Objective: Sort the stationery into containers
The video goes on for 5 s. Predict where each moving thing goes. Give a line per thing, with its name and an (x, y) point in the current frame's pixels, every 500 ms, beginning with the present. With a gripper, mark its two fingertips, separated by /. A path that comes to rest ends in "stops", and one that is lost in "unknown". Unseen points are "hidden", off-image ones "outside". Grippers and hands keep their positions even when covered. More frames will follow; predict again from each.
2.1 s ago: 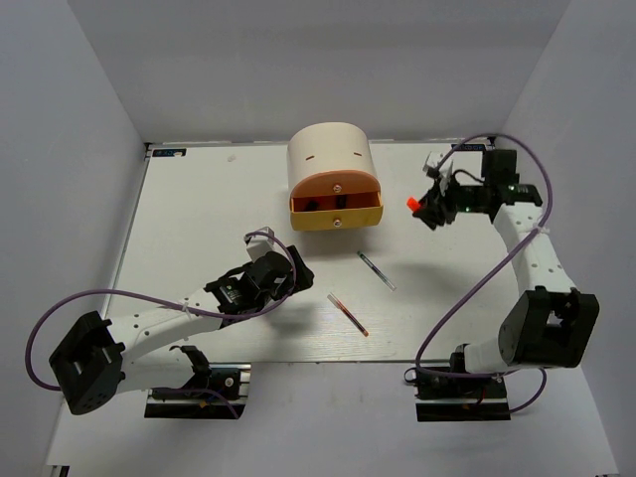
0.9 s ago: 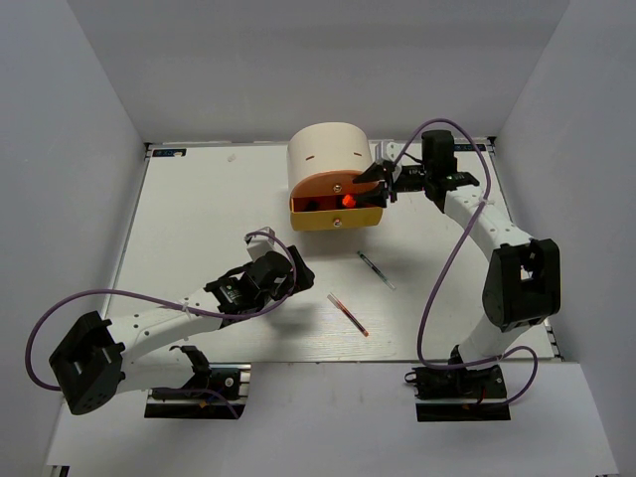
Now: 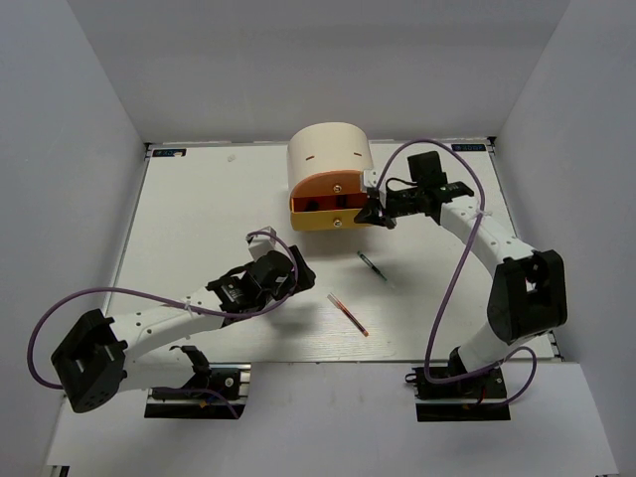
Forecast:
yellow drawer: (336, 210) (335, 205) (335, 201) (335, 201) (335, 200) (338, 196) stops
robot's right gripper: (354, 220)/(354, 220) (351, 208)/(351, 208) (350, 208)/(350, 208) (352, 249)/(356, 244) (335, 242)/(347, 242) (330, 217)/(338, 222) (337, 231)/(345, 237) (336, 222)/(343, 228) (336, 213)/(343, 219) (340, 220)/(343, 223) (343, 236)/(354, 244)

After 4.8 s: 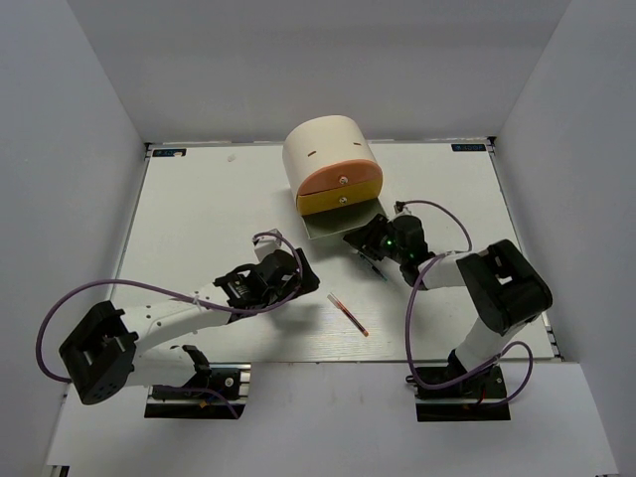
green pen: (376, 270) (376, 270) (376, 270) (376, 270) (374, 268) (370, 261) (356, 223) (348, 207) (344, 221) stops
robot's left gripper: (289, 289)/(317, 280) (293, 285)/(321, 277) (295, 284)/(323, 276) (296, 282)/(324, 274) (295, 283)/(323, 275) (294, 282)/(318, 275) (292, 283)/(312, 277) (292, 287)/(317, 280) (298, 286)/(320, 281) (335, 282)/(338, 283) (328, 293)/(347, 313)
robot's right gripper: (345, 236)/(352, 242) (353, 239)/(361, 241) (370, 249)/(375, 245) (377, 274)/(387, 264) (379, 275)/(379, 274) (379, 277)/(379, 277) (366, 221)/(366, 220) (356, 203)/(355, 200) (352, 210)/(352, 202) (359, 217)/(359, 217) (370, 230)/(373, 224)

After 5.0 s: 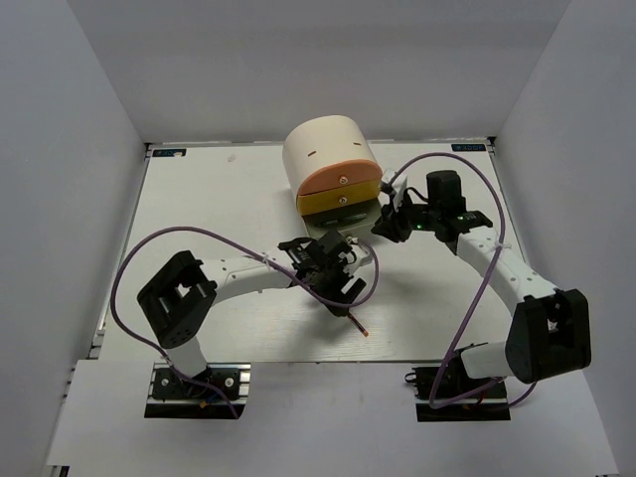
red-orange pen: (348, 315) (348, 315) (350, 313) (354, 310) hidden (351, 210) (348, 207) hidden (341, 216) hidden hidden
robot's left gripper: (328, 293)/(346, 313) (340, 291)/(348, 317) (345, 300)/(347, 319) (348, 311)/(348, 314) (353, 276)/(354, 278) (341, 224)/(342, 226) (329, 207)/(335, 216) (328, 185)/(347, 204) (270, 236)/(305, 240) (253, 267)/(286, 261) (253, 273)/(284, 266)
robot's right gripper: (371, 229)/(374, 224) (389, 226)/(393, 222) (400, 228)/(404, 223) (402, 231)/(406, 227) (404, 234)/(404, 234) (405, 237)/(405, 237) (403, 241)/(405, 238) (397, 247)/(397, 247) (372, 237)/(372, 237) (362, 233)/(362, 233) (353, 224)/(353, 224)

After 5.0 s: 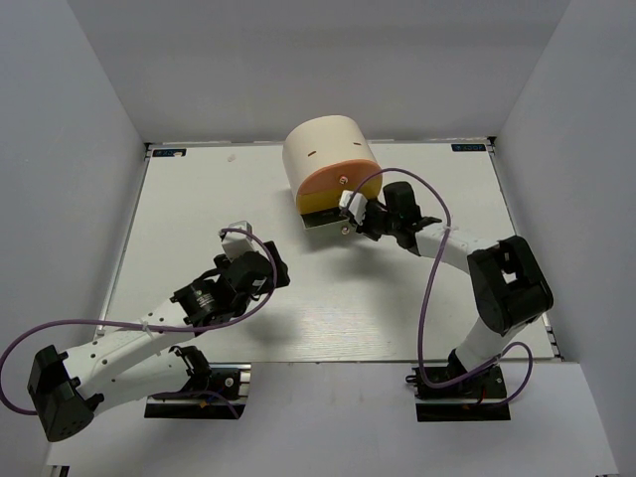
robot's left gripper: (253, 273)/(284, 266) (253, 275)/(284, 267) (254, 275)/(285, 268) (260, 271)/(290, 263) (275, 236)/(304, 221) (253, 209)/(279, 189) (257, 184)/(277, 162) (271, 178)/(288, 155) (279, 169)/(295, 147) (269, 190)/(286, 167) (243, 227)/(266, 210)
robot's right gripper: (352, 224)/(352, 224) (348, 220)/(348, 220) (346, 212)/(347, 211) (352, 220)/(352, 220) (391, 221)/(391, 221) (405, 192)/(406, 191) (394, 180)/(401, 177) (397, 177)/(405, 174) (401, 177)/(409, 173) (402, 188)/(417, 183) (405, 211)/(431, 201)

